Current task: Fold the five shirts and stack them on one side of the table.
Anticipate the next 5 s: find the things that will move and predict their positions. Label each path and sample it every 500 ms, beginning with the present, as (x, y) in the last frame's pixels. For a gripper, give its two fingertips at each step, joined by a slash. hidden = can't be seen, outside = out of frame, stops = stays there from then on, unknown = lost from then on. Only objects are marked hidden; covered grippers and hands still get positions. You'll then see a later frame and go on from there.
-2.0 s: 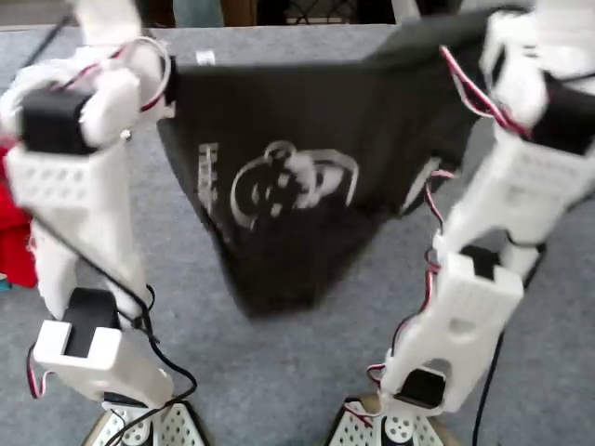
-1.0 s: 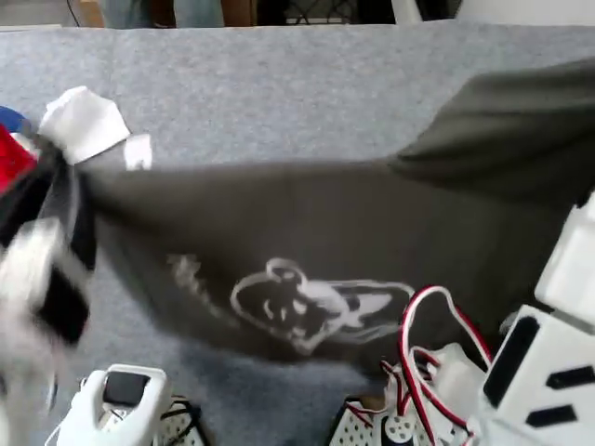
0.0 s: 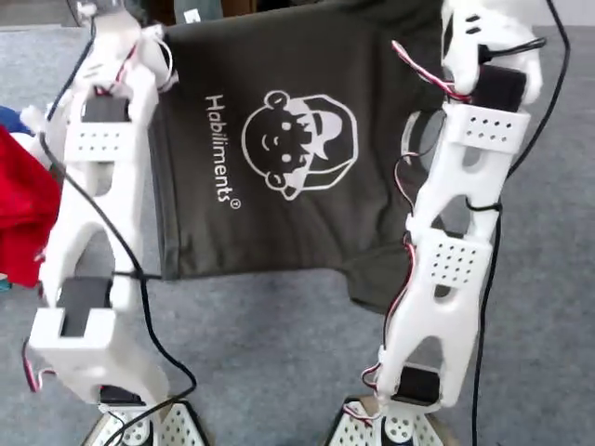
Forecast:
dark olive printed T-shirt: (311, 141) (312, 181) (316, 208) (315, 213) (310, 216) stops
left gripper: (153, 37)/(161, 34) (167, 122)/(173, 119) (183, 195)/(190, 195) (182, 207)/(188, 206) (177, 218)/(183, 218) stops
right gripper: (453, 11)/(445, 14) (445, 72)/(439, 76) (454, 132)/(448, 136) (465, 142)/(457, 147) (450, 167)/(436, 176) (380, 209)/(364, 220) (342, 234)/(329, 242) (377, 227)/(371, 230) (405, 232)/(400, 236) (391, 260)/(380, 269) (385, 255)/(380, 259)

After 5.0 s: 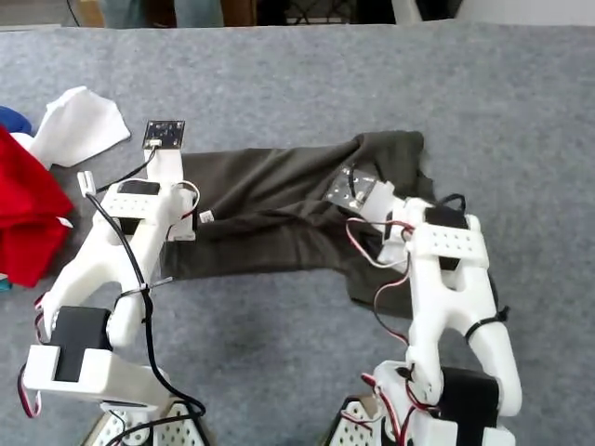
left gripper: (177, 219)/(183, 219) (174, 224)/(180, 224) (171, 232)/(178, 232) (171, 240)/(180, 239) (161, 198)/(182, 192) (164, 180)/(182, 172) (168, 176)/(182, 169) (166, 177)/(185, 169) (174, 204)/(192, 198) (181, 231)/(199, 227) (180, 232)/(197, 229)
right gripper: (385, 255)/(380, 259) (416, 259)/(412, 263) (440, 265)/(435, 270) (434, 270)/(428, 275) (432, 225)/(420, 236) (426, 187)/(413, 196) (433, 166)/(421, 173) (447, 173)/(436, 180) (423, 220)/(412, 227) (400, 267)/(388, 273) (409, 277)/(397, 284)

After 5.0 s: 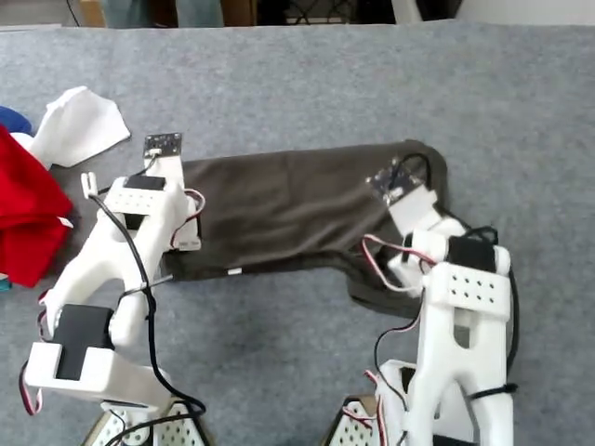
left gripper: (180, 232)/(197, 229) (177, 229)/(193, 226) (177, 229)/(193, 226) (177, 229)/(193, 227) (177, 230)/(193, 227) (177, 230)/(193, 227) (177, 230)/(193, 227) (164, 192)/(180, 187) (171, 172)/(183, 167) (172, 165)/(187, 163) (170, 196)/(185, 195)
right gripper: (409, 277)/(397, 284) (393, 266)/(381, 272) (393, 267)/(381, 274) (392, 269)/(380, 275) (401, 280)/(389, 287) (393, 274)/(381, 280) (390, 296)/(377, 303) (441, 229)/(428, 235) (440, 218)/(428, 223) (446, 183)/(434, 188) (435, 162)/(422, 167)

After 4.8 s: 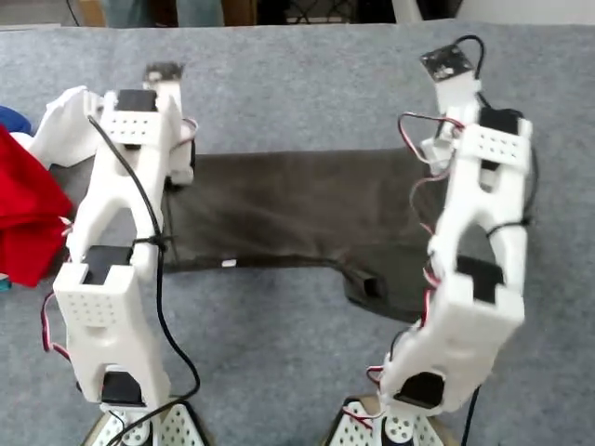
left gripper: (176, 175)/(192, 175) (161, 228)/(176, 225) (162, 203)/(179, 201) (163, 183)/(181, 181) (161, 179)/(177, 176) (153, 177)/(171, 174) (155, 211)/(171, 209) (157, 246)/(170, 244) (158, 259)/(170, 257) stops
right gripper: (439, 163)/(426, 168) (430, 161)/(417, 166) (443, 158)/(431, 163) (453, 163)/(439, 167) (448, 192)/(434, 194) (457, 197)/(442, 200) (420, 228)/(405, 234) (383, 260)/(369, 269) (360, 270)/(348, 279) (354, 274)/(343, 282) (359, 283)/(347, 292)

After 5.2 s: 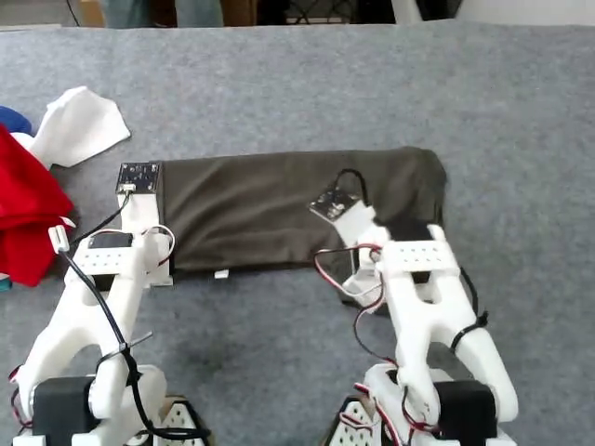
dark olive printed T-shirt: (307, 220) (307, 220) (307, 220) (307, 221) (306, 221) (303, 217) (298, 212) (294, 208) stops
left gripper: (158, 260)/(170, 258) (158, 260)/(170, 258) (158, 260)/(170, 258) (158, 259)/(170, 257) (158, 259)/(170, 257) (158, 259)/(170, 257) (158, 259)/(170, 257) (158, 259)/(170, 257) (148, 228)/(168, 217) (138, 197)/(165, 177) (146, 204)/(164, 191)
right gripper: (363, 286)/(351, 296) (371, 298)/(360, 316) (371, 302)/(364, 321) (369, 302)/(366, 315) (372, 291)/(370, 296) (376, 255)/(374, 260) (375, 211)/(373, 217) (374, 167)/(372, 174) (421, 193)/(415, 191) (468, 218)/(457, 209) (469, 219)/(459, 210)

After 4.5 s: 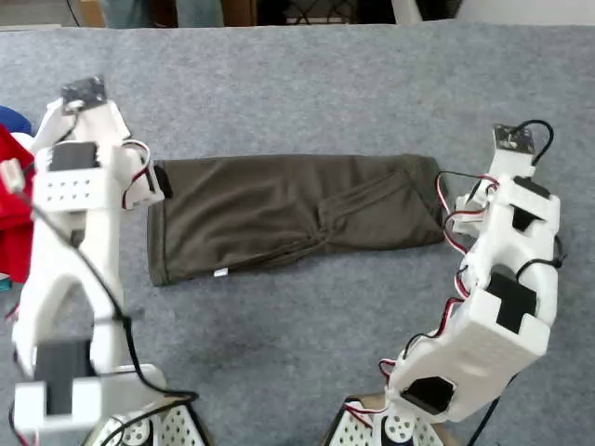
dark olive printed T-shirt: (290, 209) (290, 209) (290, 209) (296, 207) (303, 205) (311, 202) (315, 201) (319, 201) stops
left gripper: (138, 197)/(165, 177) (146, 204)/(164, 191) (154, 211)/(162, 205) (202, 206)/(207, 203) (258, 198)/(264, 197) (315, 189)/(321, 191) (337, 184)/(346, 185) (350, 179)/(363, 178) (319, 185)/(334, 182) (222, 206)/(237, 199) (149, 224)/(162, 215)
right gripper: (468, 218)/(457, 209) (469, 219)/(459, 210) (471, 220)/(461, 211) (480, 221)/(470, 211) (491, 221)/(482, 210) (502, 222)/(493, 210) (504, 222)/(496, 210) (504, 222)/(496, 210) (469, 215)/(460, 206) (383, 197)/(371, 195) (309, 185)/(295, 190)

